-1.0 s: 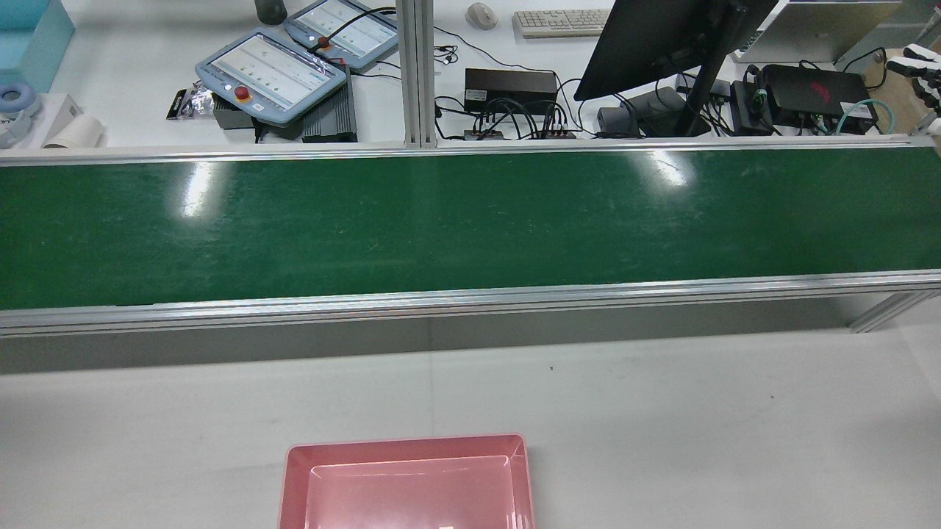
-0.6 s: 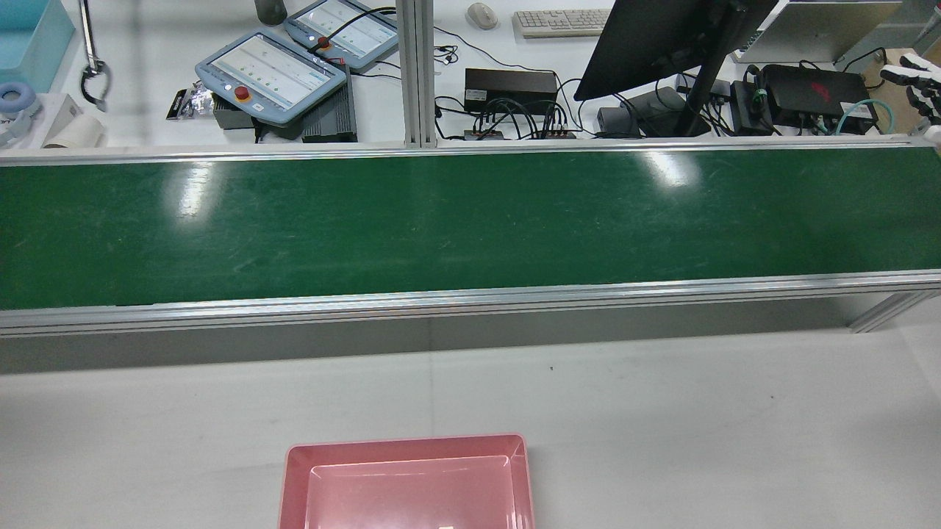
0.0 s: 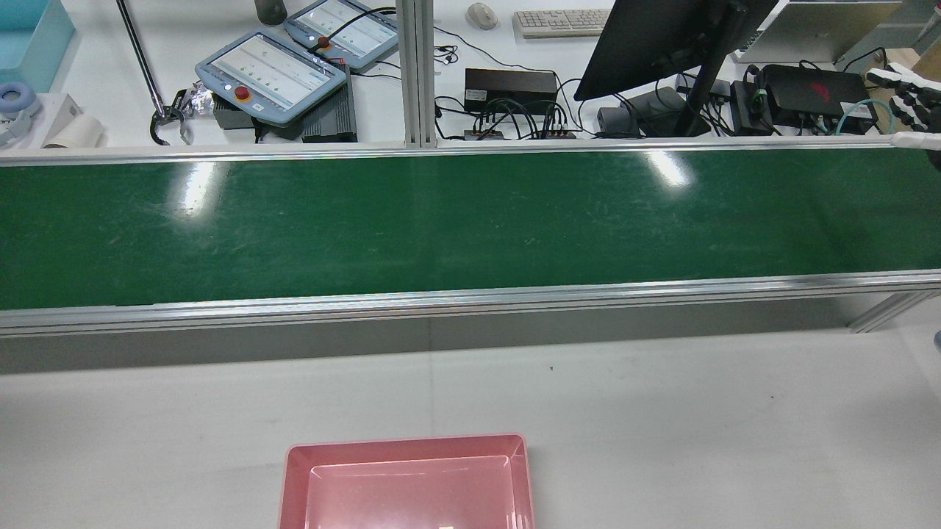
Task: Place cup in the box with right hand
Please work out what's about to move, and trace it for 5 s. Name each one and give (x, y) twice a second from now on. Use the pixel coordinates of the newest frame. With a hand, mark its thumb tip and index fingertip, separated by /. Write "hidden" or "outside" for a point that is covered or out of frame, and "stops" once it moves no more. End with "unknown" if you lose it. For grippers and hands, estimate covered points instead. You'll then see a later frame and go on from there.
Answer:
blue plastic cup: hidden (8, 195) (89, 191) (170, 186) (252, 184) (334, 182) (415, 179) (495, 176) (573, 175) (648, 174) (721, 172)
five-fingered robot hand: (892, 140)/(868, 73) (877, 134)/(858, 66) (863, 134)/(847, 69) (848, 135)/(836, 71) (833, 139)/(819, 76) (818, 145)/(802, 80) (807, 149)/(789, 85) (795, 153)/(777, 90) (781, 162)/(760, 100) (762, 178)/(738, 117) (752, 196)/(727, 136)

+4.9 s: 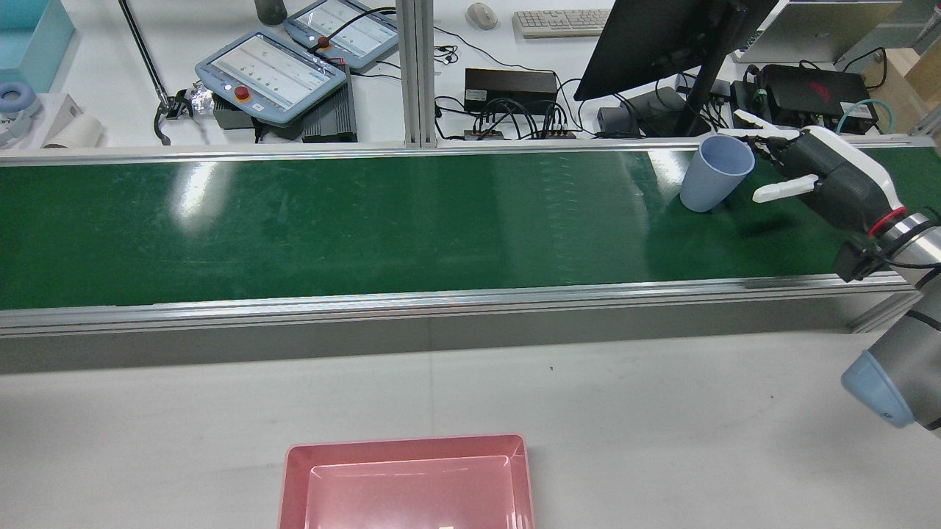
blue plastic cup: (716, 172) (758, 169) (780, 130) (700, 173) (621, 257) (546, 368) (473, 476) hidden hidden hidden hidden
five-fingered robot hand: (754, 197)/(728, 134) (738, 192)/(724, 152) (746, 154)/(732, 116) (665, 209)/(639, 162) (594, 296)/(552, 229) (535, 403)/(476, 310) (478, 508)/(402, 387) (507, 477)/(421, 357) (641, 355)/(568, 255) (792, 220)/(733, 142) (925, 100)/(879, 43)

